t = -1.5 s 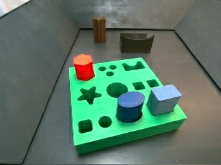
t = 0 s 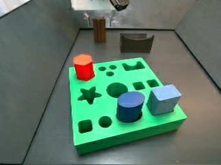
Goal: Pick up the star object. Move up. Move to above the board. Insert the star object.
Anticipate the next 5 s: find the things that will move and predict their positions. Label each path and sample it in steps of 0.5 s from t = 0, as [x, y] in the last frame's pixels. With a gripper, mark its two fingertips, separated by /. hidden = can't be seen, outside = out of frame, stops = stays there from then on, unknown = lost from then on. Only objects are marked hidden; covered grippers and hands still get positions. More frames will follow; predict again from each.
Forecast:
brown star peg: [99, 30] [100, 30] [100, 30] [100, 24] [102, 13] [106, 1] hidden hidden hidden hidden hidden
gripper: [110, 26]/[91, 27] [105, 26]/[97, 26] [105, 26]/[96, 26] [105, 21]/[97, 21] [107, 8]/[98, 9] outside outside outside outside outside outside

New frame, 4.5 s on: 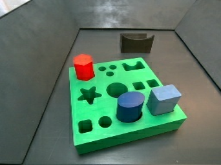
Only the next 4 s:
brown star peg: hidden hidden [96, 1] [95, 29] [92, 51] [88, 68] [85, 78] [85, 80] [85, 81]
gripper: outside outside outside [108, 29]/[88, 25] [95, 54]/[78, 48] [91, 68]/[77, 61] [92, 79]/[79, 71] [92, 80]/[81, 71] [92, 81]/[82, 71]

